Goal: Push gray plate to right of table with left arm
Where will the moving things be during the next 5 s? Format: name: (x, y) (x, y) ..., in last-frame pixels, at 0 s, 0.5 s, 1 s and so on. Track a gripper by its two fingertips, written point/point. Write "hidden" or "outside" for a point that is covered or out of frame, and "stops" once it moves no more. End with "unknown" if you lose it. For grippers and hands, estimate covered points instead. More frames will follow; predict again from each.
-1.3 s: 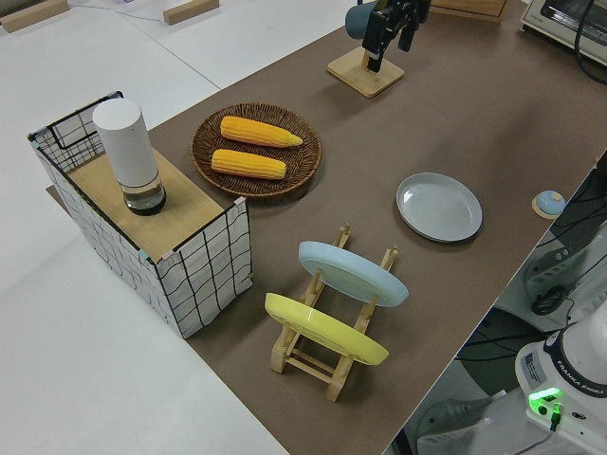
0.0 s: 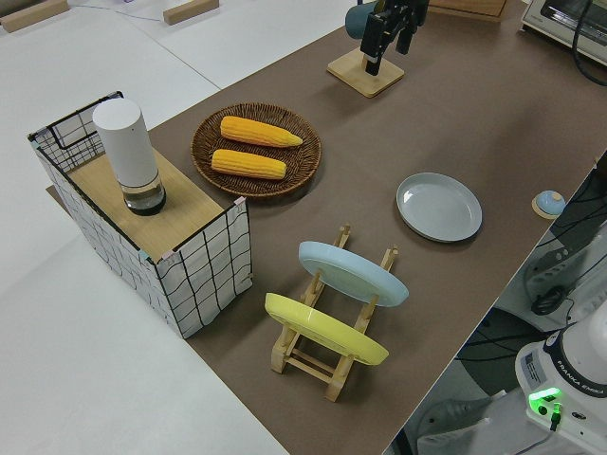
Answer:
gray plate: (439, 207) (439, 207) (439, 207) (439, 207) (439, 207) (439, 207) (435, 205) (430, 203) (429, 203) (429, 202) (432, 196)
black robot gripper: (372, 74)/(402, 52) (393, 121)/(422, 97) (406, 163)/(434, 138) (408, 199)/(435, 173) (404, 220)/(431, 193) (398, 236)/(426, 208) (400, 237)/(425, 211) (402, 234)/(424, 212) (404, 231)/(417, 218) (405, 228)/(412, 222) (412, 222)/(417, 217)

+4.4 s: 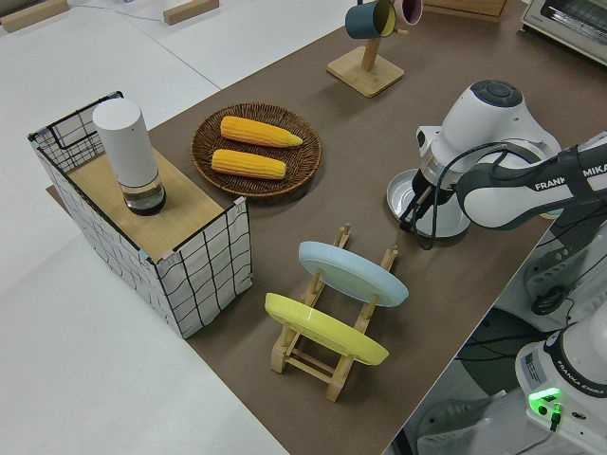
gray plate: (429, 203) (428, 200) (456, 171) (486, 140) (498, 126) (506, 116) stops
black robot gripper: (405, 228)/(412, 222) (407, 227)/(413, 221) (442, 198)/(447, 192) (480, 166)/(484, 161) (494, 152)/(499, 147) (503, 143)/(508, 137) (499, 137)/(508, 126) (493, 132)/(508, 114) (484, 124)/(504, 102) (453, 105)/(475, 81) (422, 85)/(446, 60)

